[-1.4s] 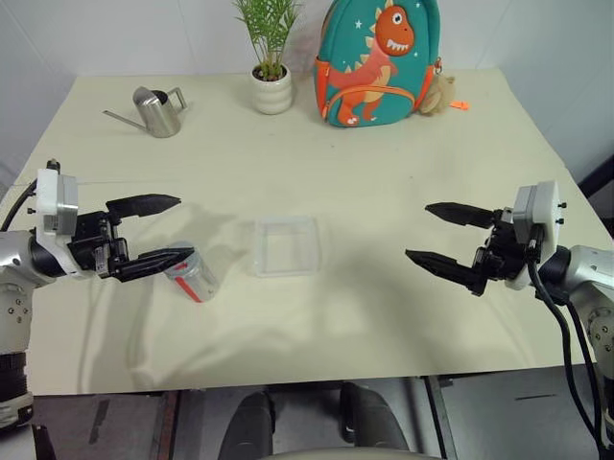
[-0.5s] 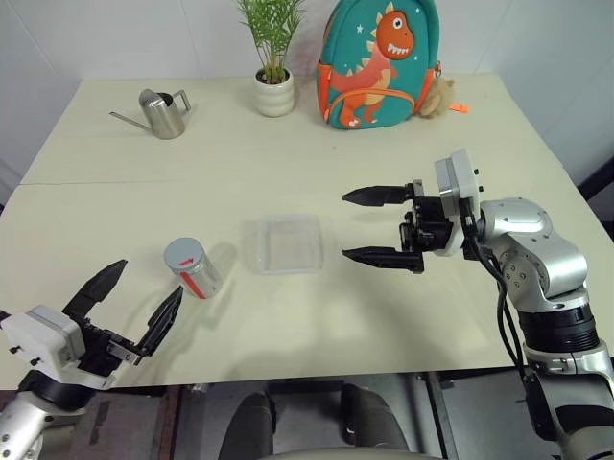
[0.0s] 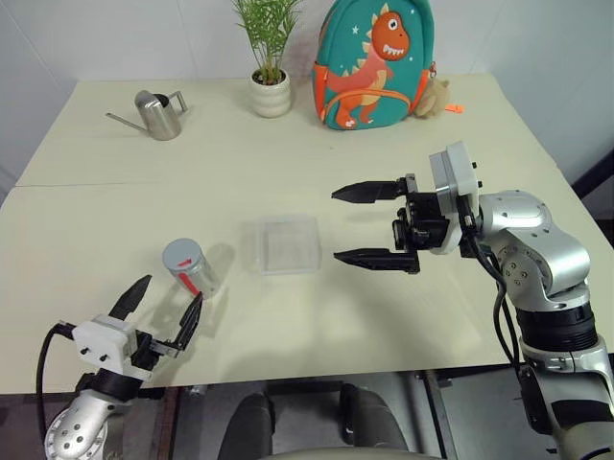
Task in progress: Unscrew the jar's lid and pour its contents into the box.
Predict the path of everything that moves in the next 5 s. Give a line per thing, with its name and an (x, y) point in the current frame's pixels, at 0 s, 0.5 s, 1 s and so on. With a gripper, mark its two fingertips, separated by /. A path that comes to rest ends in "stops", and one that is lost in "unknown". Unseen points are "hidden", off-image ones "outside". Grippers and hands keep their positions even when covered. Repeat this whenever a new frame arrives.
silver jar with red stripe: (192, 271) (196, 267) (200, 263) (226, 241) (257, 235) (264, 235) (265, 237) (287, 250) (278, 227) stops
gray lid with red arrow: (181, 255) (186, 252) (191, 249) (219, 218) (252, 207) (259, 206) (261, 208) (283, 225) (275, 201) stops
left gripper: (152, 275)/(201, 291) (164, 269)/(209, 277) (176, 263)/(216, 263) (218, 229)/(246, 243) (254, 217)/(274, 239) (261, 217)/(279, 239) (263, 218)/(283, 241) (290, 227)/(303, 265) (282, 206)/(293, 238) stops
right gripper: (331, 195)/(333, 255) (330, 191)/(328, 249) (329, 187)/(324, 242) (293, 158)/(278, 212) (256, 166)/(240, 217) (251, 176)/(235, 220) (248, 187)/(238, 222) (253, 207)/(272, 253) (254, 160)/(261, 225) (258, 154)/(249, 212) (302, 155)/(294, 207)

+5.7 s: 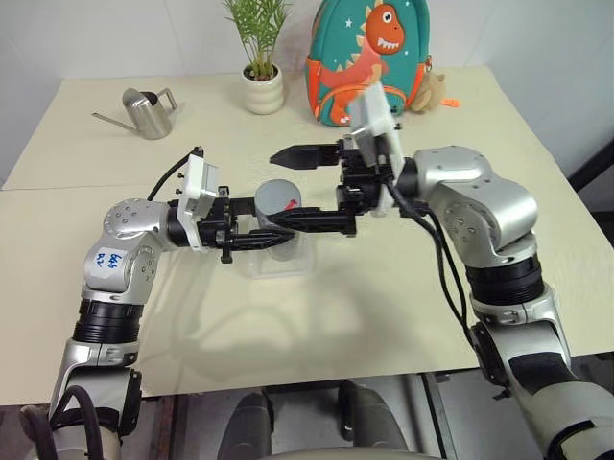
silver jar with red stripe: (280, 224) (282, 218) (277, 215) (279, 223) (283, 224) (284, 223) (283, 223) (282, 223) (279, 221) (271, 220) (275, 207)
gray lid with red arrow: (277, 198) (279, 191) (275, 187) (276, 196) (280, 197) (281, 196) (280, 196) (280, 196) (288, 190) (369, 182) (414, 232)
left gripper: (283, 204)/(296, 235) (285, 199)/(297, 229) (280, 195)/(293, 224) (282, 203)/(294, 232) (285, 205)/(298, 235) (287, 203)/(298, 233) (286, 203)/(297, 233) (285, 203)/(297, 232) (282, 201)/(293, 230) (275, 204)/(287, 231) (279, 191)/(291, 217)
right gripper: (269, 159)/(267, 218) (263, 162)/(254, 214) (307, 149)/(298, 198) (295, 152)/(286, 204) (256, 163)/(246, 216) (270, 165)/(260, 216) (274, 167)/(266, 217) (267, 173)/(259, 215) (273, 169)/(263, 206) (363, 163)/(349, 187) (422, 213)/(398, 226)

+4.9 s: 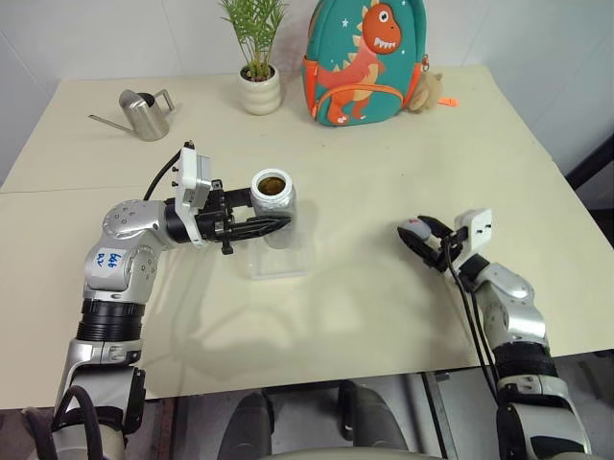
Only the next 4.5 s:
silver jar with red stripe: (275, 209) (266, 187) (246, 156) (270, 149) (284, 153) (244, 130) (156, 138) (107, 193) (107, 197) (106, 199)
left gripper: (279, 194)/(292, 219) (269, 173)/(282, 197) (249, 148)/(262, 164) (280, 164)/(286, 143) (295, 167)/(302, 162) (250, 132)/(261, 138) (149, 125)/(171, 139) (96, 198)/(127, 201) (110, 227)/(141, 245) (139, 232)/(167, 268)
right gripper: (419, 217)/(397, 228) (423, 195)/(394, 221) (370, 198)/(351, 240) (367, 200)/(347, 239) (363, 198)/(342, 236) (361, 200)/(341, 239) (358, 206)/(341, 245) (355, 208)/(342, 249) (360, 209)/(349, 252) (370, 214)/(360, 257)

